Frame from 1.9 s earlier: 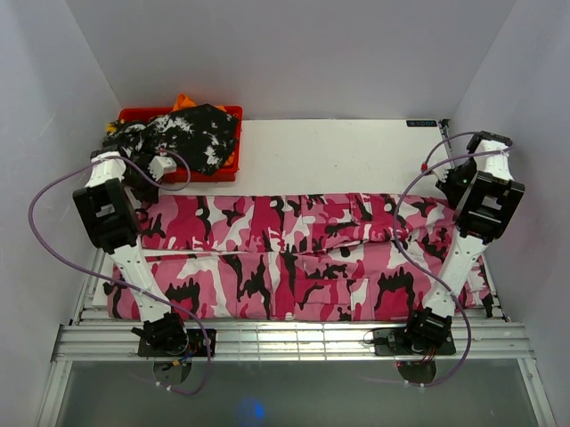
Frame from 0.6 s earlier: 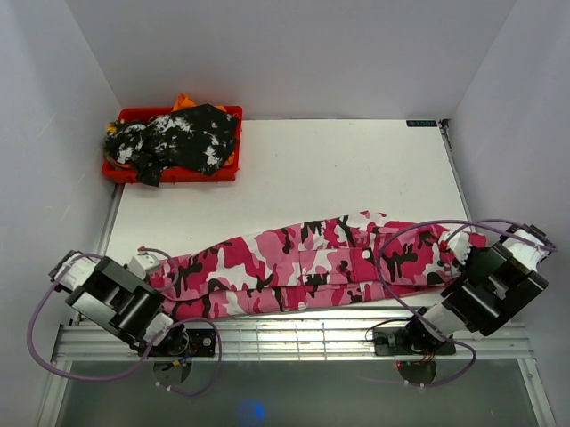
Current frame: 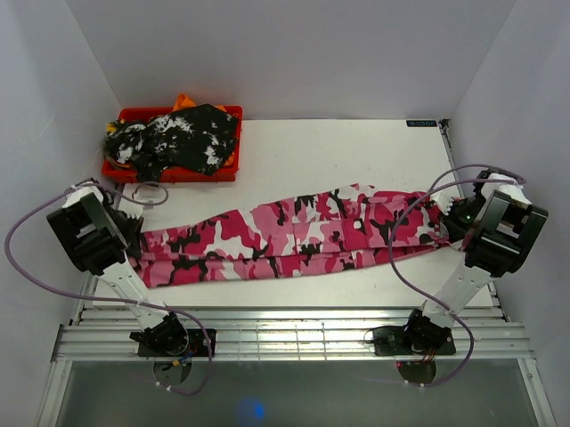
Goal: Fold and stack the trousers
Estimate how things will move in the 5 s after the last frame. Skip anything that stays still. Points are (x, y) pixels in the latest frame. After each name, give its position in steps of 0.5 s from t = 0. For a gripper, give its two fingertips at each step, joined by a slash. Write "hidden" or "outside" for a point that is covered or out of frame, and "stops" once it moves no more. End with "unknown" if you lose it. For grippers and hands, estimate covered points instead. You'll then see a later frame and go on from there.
pink camouflage trousers: (299, 238) (294, 222) (289, 204) (296, 221) (300, 232) (302, 235) (304, 239) stops
robot's left gripper: (139, 258)/(139, 258) (131, 206)/(131, 206) (131, 132)/(131, 132) (119, 218)/(119, 218) (136, 259)/(136, 259) (126, 242)/(126, 242) (111, 250)/(129, 266) (99, 233)/(122, 239) (133, 229)/(140, 230) (131, 242)/(141, 242) (132, 243)/(141, 243)
robot's right gripper: (453, 241)/(453, 241) (457, 222)/(457, 222) (456, 186)/(456, 186) (456, 231)/(456, 231) (464, 243)/(464, 243) (466, 229)/(466, 229) (469, 233)/(479, 214) (383, 229)/(384, 212) (371, 232)/(372, 222) (373, 234)/(376, 224) (375, 240)/(378, 230)

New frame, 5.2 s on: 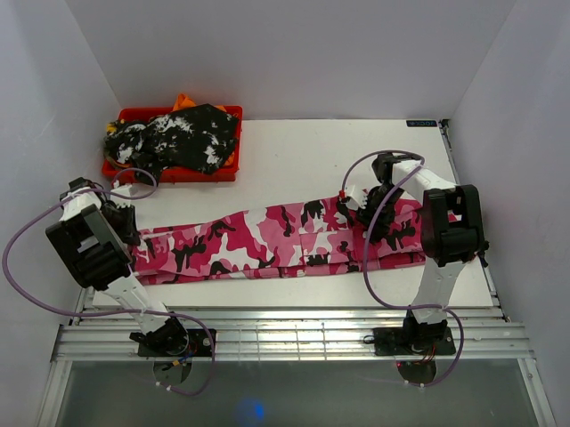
robot's left gripper: (136, 242)/(140, 242) (129, 229)/(129, 229) (119, 221)/(139, 222) (199, 211)/(211, 228) (246, 251)/(250, 267) (248, 248)/(253, 265) (246, 256)/(249, 269) (247, 255)/(249, 268) (249, 259)/(250, 269) (237, 272)/(238, 277) (190, 274)/(192, 282)
robot's right gripper: (376, 241)/(378, 231) (378, 244)/(381, 234) (372, 238)/(375, 228) (340, 260)/(340, 250) (346, 261)/(346, 252) (349, 261)/(348, 249) (350, 256)/(350, 256) (346, 247)/(346, 247) (357, 239)/(357, 239) stops

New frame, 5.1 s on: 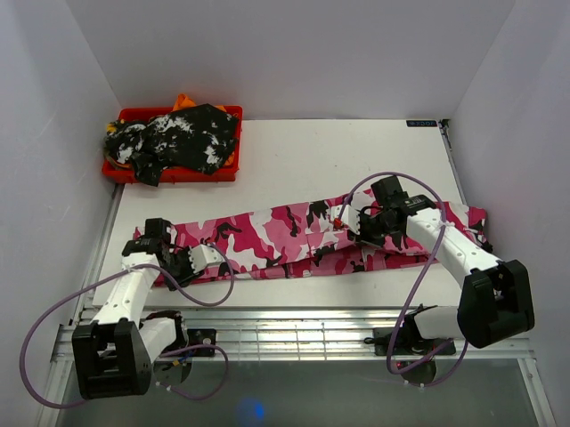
pink camouflage trousers: (308, 239) (309, 240) (310, 240) (312, 243) (312, 243) (312, 243) (308, 242) (288, 238) (280, 237) (277, 236) (275, 236)
robot's left gripper: (186, 276)/(188, 285) (183, 274)/(183, 274) (177, 267)/(177, 267) (172, 282)/(172, 282) (156, 238)/(164, 244) (167, 255)/(173, 256) (170, 266)/(173, 266) (134, 242)/(140, 242) (210, 210)/(217, 217) (224, 235)/(231, 240) (218, 232)/(225, 235)
robot's right gripper: (357, 244)/(357, 244) (357, 244)/(357, 244) (358, 245)/(358, 245) (361, 264)/(361, 264) (358, 270)/(357, 265) (346, 272)/(342, 253) (358, 235)/(364, 213) (402, 229)/(413, 214) (397, 218)/(410, 208) (435, 248)/(457, 241) (426, 247)/(446, 249)

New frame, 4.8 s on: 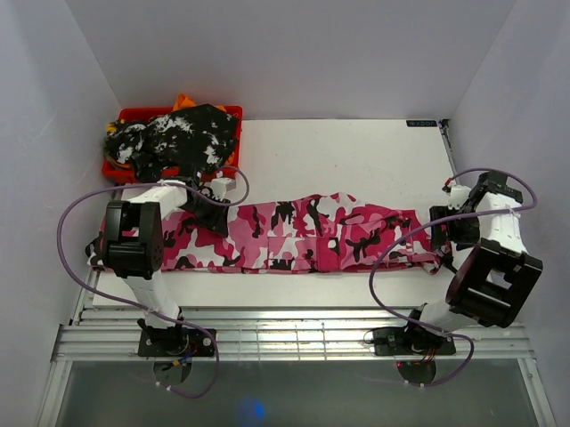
robot's left gripper: (219, 233)/(226, 236) (218, 232)/(224, 235) (218, 233)/(224, 236) (219, 233)/(222, 235) (218, 234)/(221, 236) (216, 231)/(222, 236) (283, 162)/(292, 171) (318, 196)/(325, 199) (324, 199)/(330, 200) (335, 199)/(341, 200) (342, 200)/(348, 199)
robot's right gripper: (431, 249)/(456, 249) (422, 243)/(440, 246) (429, 236)/(447, 239) (437, 225)/(438, 225) (436, 215)/(442, 214) (426, 203)/(439, 197) (401, 257)/(406, 254) stops

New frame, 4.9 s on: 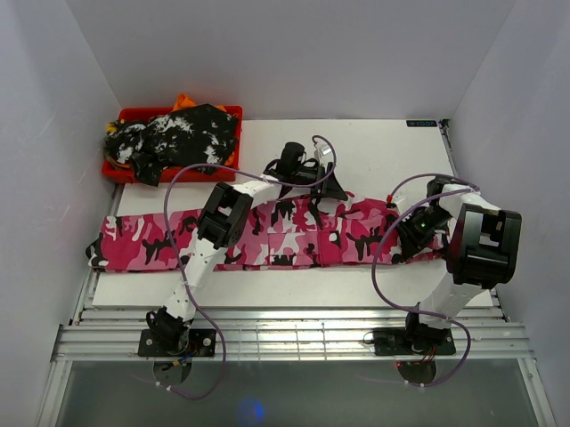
pink camouflage trousers: (274, 233) (275, 232) (277, 230) (280, 229) (288, 229) (301, 230) (301, 230) (301, 230) (288, 228) (295, 227) (320, 227)
robot's left gripper: (342, 201)/(348, 200) (335, 181)/(343, 180) (303, 158)/(316, 165) (208, 178)/(227, 181) (122, 232)/(145, 220) (117, 249)/(138, 238) (132, 245)/(144, 236) (146, 237)/(146, 237) (108, 203)/(108, 203) (203, 182)/(203, 182) (276, 199)/(276, 199)
robot's right gripper: (405, 258)/(408, 256) (406, 261)/(409, 258) (406, 251)/(417, 242) (410, 206)/(419, 202) (423, 227)/(432, 223) (448, 237)/(457, 233) (448, 237)/(457, 233) (442, 234)/(449, 231) (390, 236)/(394, 232) (388, 206)/(395, 202) (439, 219)/(449, 217)

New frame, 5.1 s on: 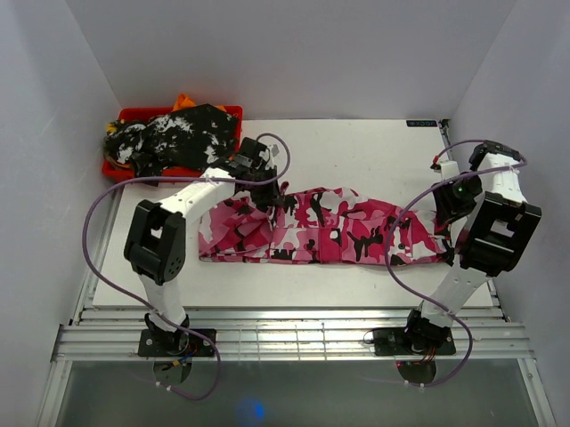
robot's left gripper: (282, 205)/(282, 205) (304, 221)/(305, 221) (311, 202)/(332, 211) (223, 187)/(243, 186) (226, 225)/(244, 223) (225, 230)/(243, 227) (225, 230)/(243, 227) (225, 233)/(243, 230) (224, 233)/(242, 230) (222, 236)/(240, 233) (218, 225)/(238, 222)
robot's right gripper: (438, 225)/(448, 222) (433, 234)/(443, 232) (427, 228)/(436, 226) (332, 204)/(337, 200) (291, 215)/(297, 211) (279, 224)/(283, 221) (283, 226)/(288, 223) (288, 220)/(299, 214) (294, 234)/(295, 234) (310, 237)/(318, 234) (309, 208)/(323, 206)

